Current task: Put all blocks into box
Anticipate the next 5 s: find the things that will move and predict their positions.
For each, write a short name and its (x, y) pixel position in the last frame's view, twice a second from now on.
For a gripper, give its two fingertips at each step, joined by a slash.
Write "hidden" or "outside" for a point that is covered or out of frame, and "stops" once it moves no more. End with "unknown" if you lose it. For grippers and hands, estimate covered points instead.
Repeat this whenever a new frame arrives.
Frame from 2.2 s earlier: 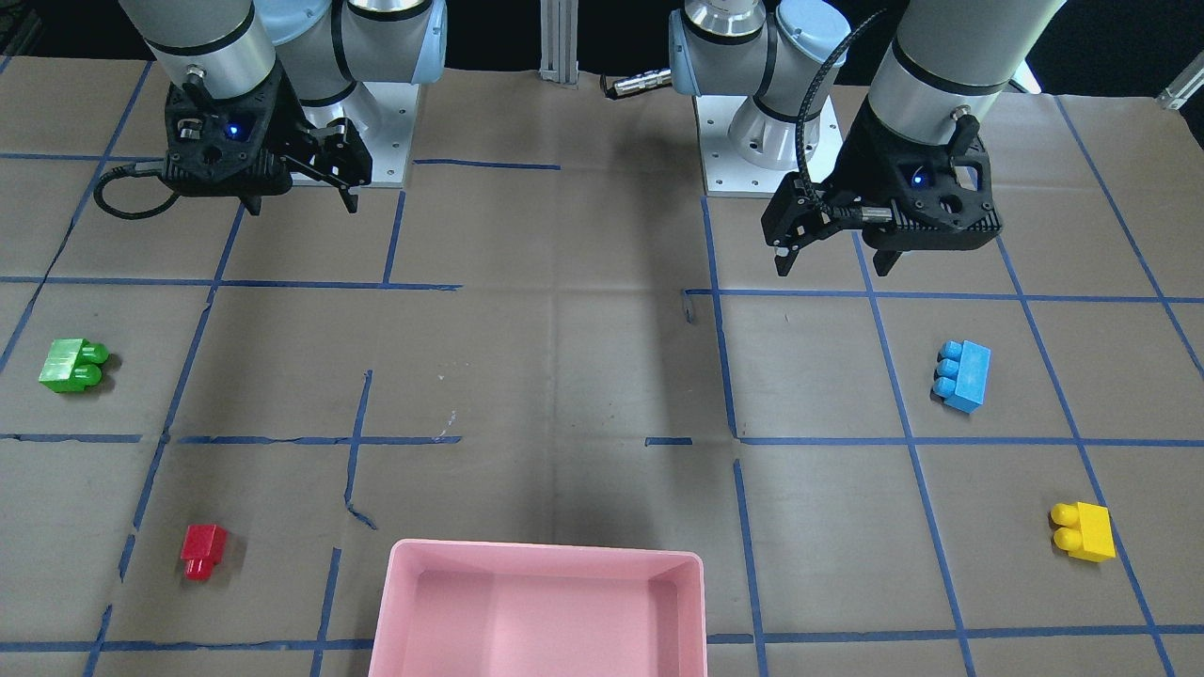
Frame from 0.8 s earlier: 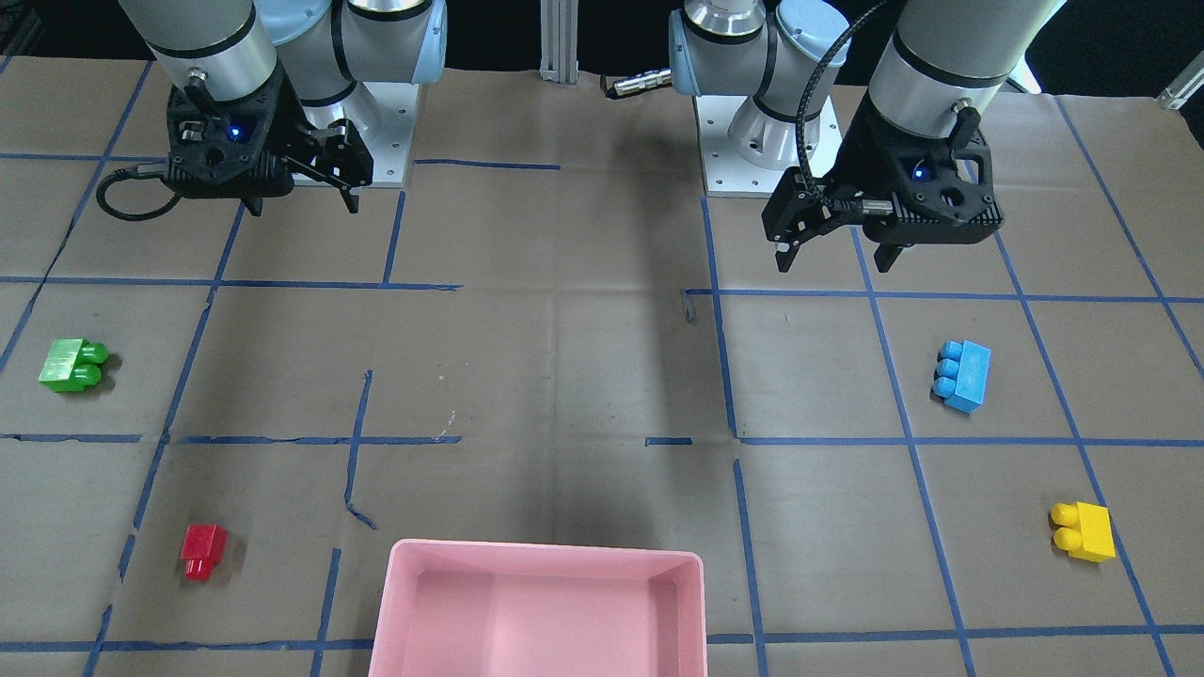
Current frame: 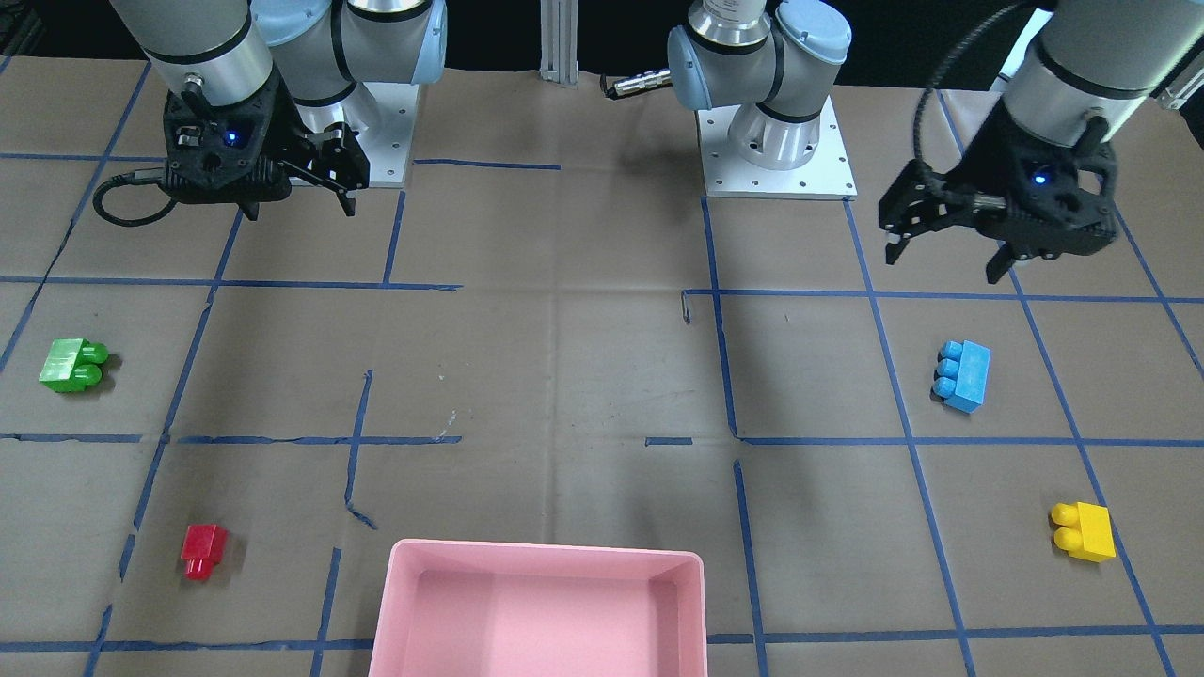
robot's left gripper: (1016, 278)/(927, 259) (1105, 265)/(1026, 239) (1106, 280)/(1030, 255) (1094, 322)/(1020, 299) (1062, 367)/(995, 346) (1019, 397)/(956, 379) (992, 400)/(931, 383) (996, 397)/(934, 379) (997, 396)/(936, 378) (998, 397)/(938, 377) (992, 394)/(949, 379)
robot's right gripper: (341, 214)/(252, 220) (225, 226)/(134, 237) (122, 237)/(35, 243) (85, 285)/outside (93, 337)/(13, 333) (89, 360)/(14, 358) (99, 376)/(27, 373) (104, 372)/(33, 370) stops

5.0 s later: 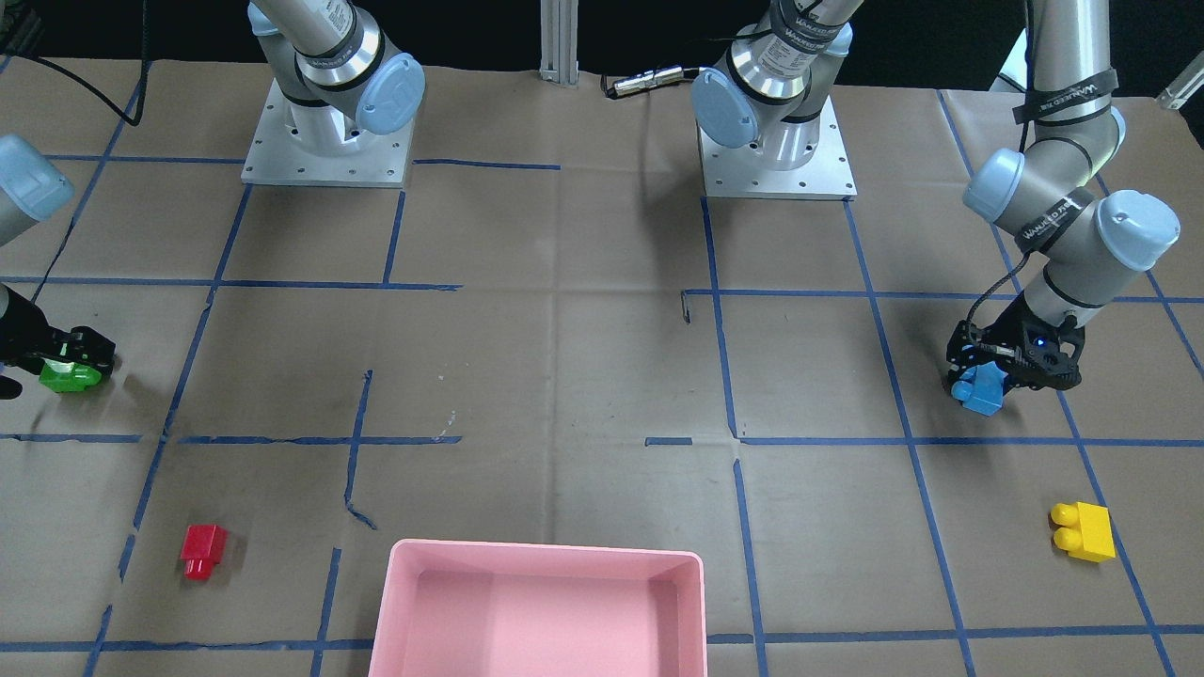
blue block: (980, 384) (1004, 386) (1018, 394) (1012, 414) (1006, 434) (856, 501) (717, 568) (635, 619) (623, 636) (615, 646) (615, 643)
green block: (73, 365) (65, 363) (52, 355) (27, 335) (2, 316) (28, 375) (70, 437) (157, 492) (268, 517) (371, 549) (457, 592)
robot's left gripper: (992, 394)/(949, 379) (1005, 394)/(963, 380) (1058, 409)/(1010, 390) (1100, 424)/(1042, 399) (1018, 445)/(956, 426) (858, 506)/(794, 496) (689, 597)/(627, 595) (647, 658)/(579, 659) (693, 666)/(597, 668) (867, 639)/(766, 634) (1039, 597)/(942, 578)
robot's right gripper: (109, 367)/(41, 366) (100, 369)/(53, 368) (72, 356)/(21, 354) (24, 318)/outside outside (46, 409)/outside (130, 493)/(81, 466) (266, 560)/(218, 529) (366, 551)/(313, 524) (420, 576)/(366, 550) (512, 605)/(457, 582)

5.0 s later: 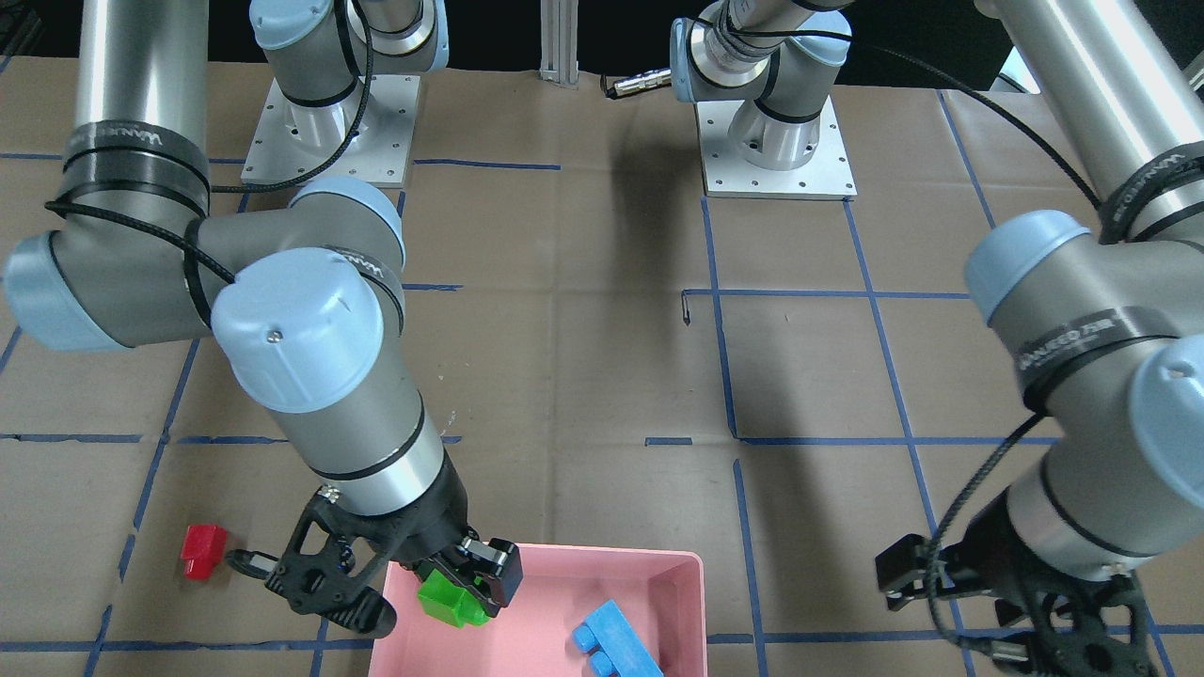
green block: (457, 592) (479, 622) (500, 651) (500, 659) (500, 668) stops
yellow block: hidden hidden (1084, 530) (1084, 530) (1084, 530) (1084, 530) (1084, 530) (1084, 530) (1093, 535) (1096, 551) (1089, 590)
robot's left gripper: (1039, 597)/(942, 578) (1136, 520)/(1056, 499) (1163, 489)/(1096, 471) (1134, 505)/(1066, 491) (1135, 524)/(1065, 509) (1120, 530)/(1053, 515) (1107, 531)/(1043, 517) (1098, 533)/(1049, 521) (1103, 535)/(1059, 525) (1145, 547)/(1094, 533) (1097, 586)/(1039, 573)
robot's right gripper: (512, 605)/(457, 582) (532, 630)/(478, 605) (534, 658)/(478, 632) (520, 660)/(437, 620) (383, 620)/(301, 579) (276, 513)/(199, 481) (248, 471)/(173, 449) (214, 490)/(136, 473) (212, 525)/(131, 517) (226, 533)/(147, 529) (238, 539)/(162, 536)

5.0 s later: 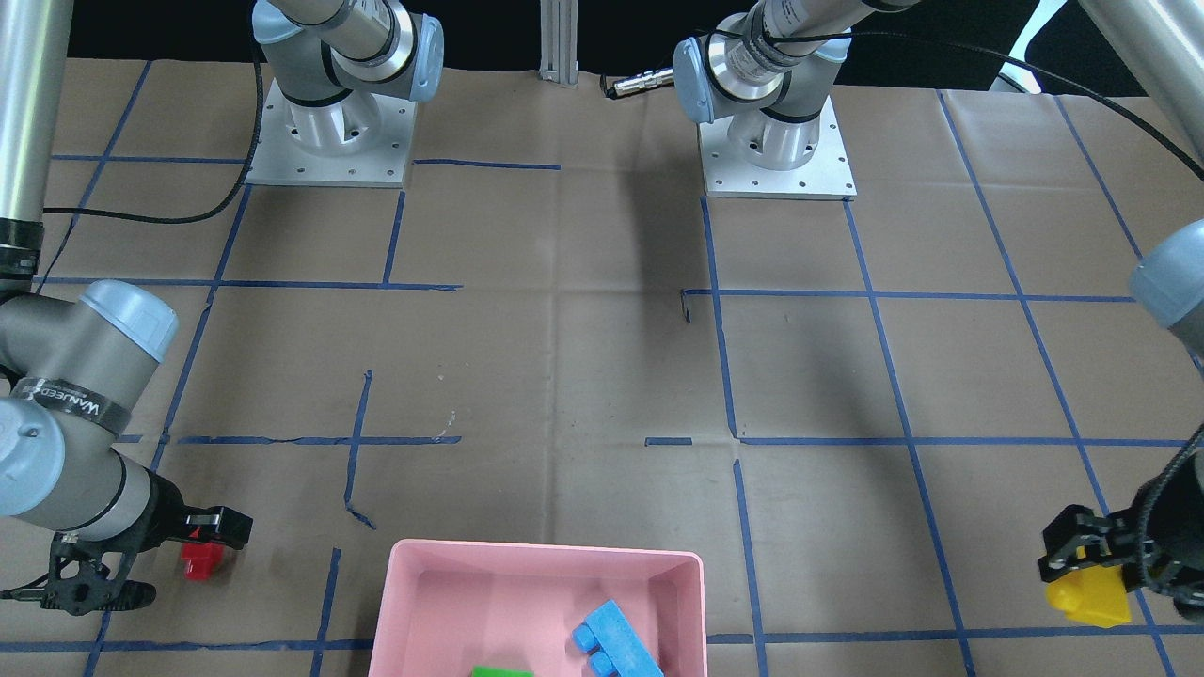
yellow block: (1089, 590) (895, 624) (700, 657) hidden hidden hidden hidden hidden hidden hidden hidden
red block: (203, 551) (203, 551) (203, 551) (192, 545) (190, 569) (196, 609) (199, 636) hidden hidden (521, 622) (549, 649)
robot's left gripper: (1097, 586)/(1039, 573) (862, 604)/(805, 608) (699, 634)/(642, 646) (643, 657)/(578, 670) (716, 652)/(623, 665) (895, 520)/(794, 520) (891, 353)/(796, 345) (878, 295)/(786, 283) (878, 285)/(785, 273) stops
robot's right gripper: (238, 539)/(162, 536) (243, 537)/(170, 535) (233, 535)/(186, 533) (214, 528)/(185, 527) (180, 521)/(148, 520) (176, 559)/(141, 554) (280, 645)/(244, 638) outside (528, 656)/(495, 649) (544, 607)/(506, 601) (531, 621)/(441, 604)

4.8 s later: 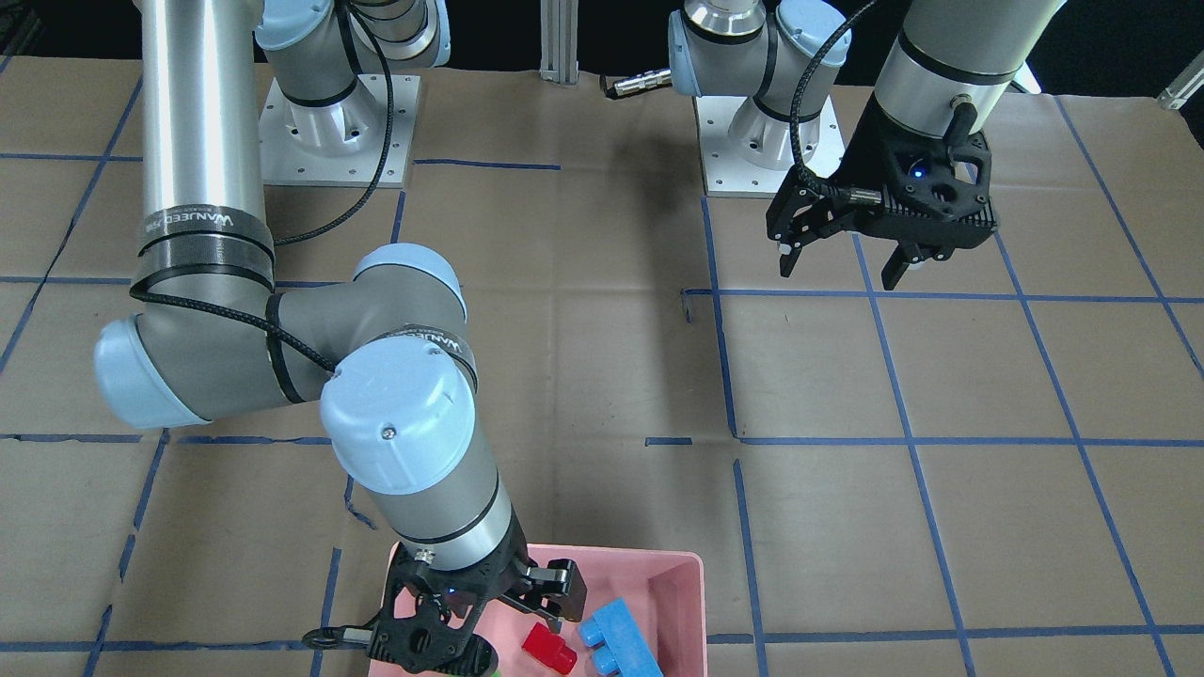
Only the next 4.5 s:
robot's right gripper: (549, 619)/(470, 606) (430, 596)/(338, 574) (323, 471)/(227, 460) (334, 345)/(240, 344) (324, 259)/(228, 253) (326, 226)/(230, 220) (337, 227)/(245, 221) (335, 239)/(243, 233) stops

